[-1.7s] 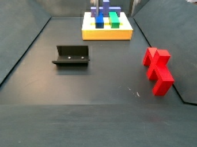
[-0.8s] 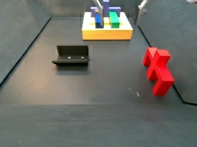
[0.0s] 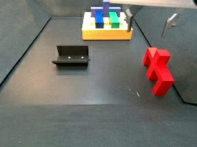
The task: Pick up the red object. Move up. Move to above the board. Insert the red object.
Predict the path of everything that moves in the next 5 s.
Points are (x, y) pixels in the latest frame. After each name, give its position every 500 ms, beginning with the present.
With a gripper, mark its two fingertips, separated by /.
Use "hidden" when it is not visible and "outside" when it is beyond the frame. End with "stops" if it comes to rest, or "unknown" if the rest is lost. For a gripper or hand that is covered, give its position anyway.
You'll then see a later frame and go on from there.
red three-legged block: (159, 69) (159, 69) (159, 69) (159, 69) (159, 69) (159, 69) (158, 69) (158, 68) (157, 68) (159, 64) (168, 43)
gripper: (129, 30)/(161, 35) (140, 32)/(168, 41) (146, 35)/(168, 47) (152, 40)/(165, 54) (156, 47)/(166, 63) (155, 52)/(164, 68) (157, 56)/(161, 63) (157, 56)/(162, 63) (156, 56)/(160, 63) (155, 55)/(159, 62) (163, 36)/(168, 43)

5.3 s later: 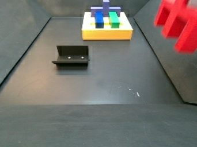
red three-legged block: (179, 21) hidden hidden hidden hidden hidden hidden hidden hidden (107, 6) (107, 6)
gripper: (180, 2)/(188, 7) outside outside outside outside outside outside outside outside outside/(111, 0) outside/(111, 0)

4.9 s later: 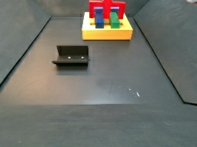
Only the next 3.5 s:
red three-legged block: (107, 6) (107, 6) (108, 7) (107, 12) (107, 13) (107, 15) (107, 16) (107, 17)
gripper: outside/(111, 0) outside/(111, 0) (103, 2)/(111, 2) (103, 5)/(111, 6) (102, 8)/(110, 8) (103, 8)/(111, 8) (103, 10)/(111, 10) (103, 13)/(111, 13)

